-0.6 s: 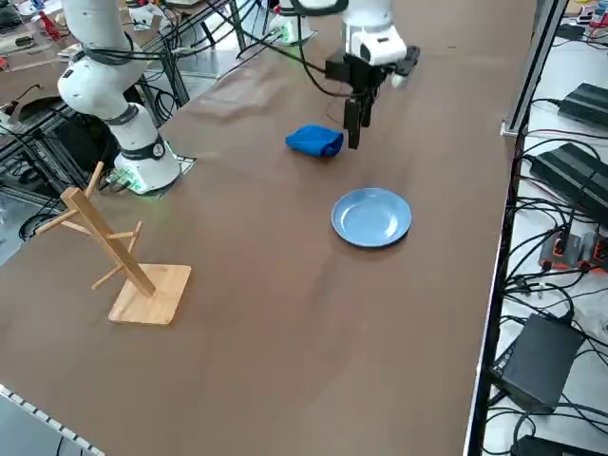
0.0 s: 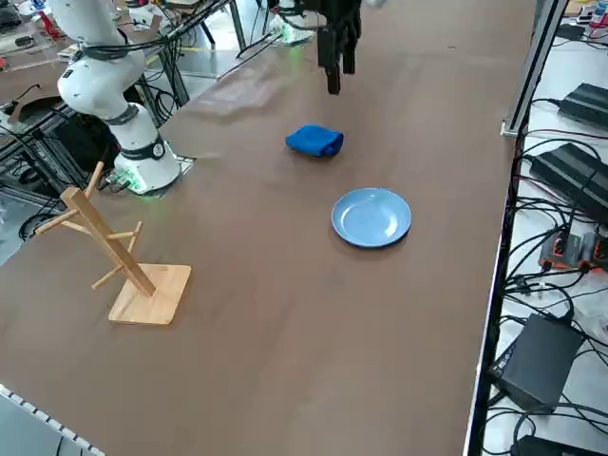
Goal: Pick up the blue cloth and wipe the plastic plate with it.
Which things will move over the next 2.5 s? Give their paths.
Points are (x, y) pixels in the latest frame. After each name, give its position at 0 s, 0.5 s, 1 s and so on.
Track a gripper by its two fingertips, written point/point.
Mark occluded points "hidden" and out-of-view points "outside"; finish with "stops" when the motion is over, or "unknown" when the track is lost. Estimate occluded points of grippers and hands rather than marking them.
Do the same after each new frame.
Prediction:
gripper: (334, 93)/(350, 74) (315, 84)/(334, 65) (310, 70)/(329, 51) (299, 52)/(321, 33) stops

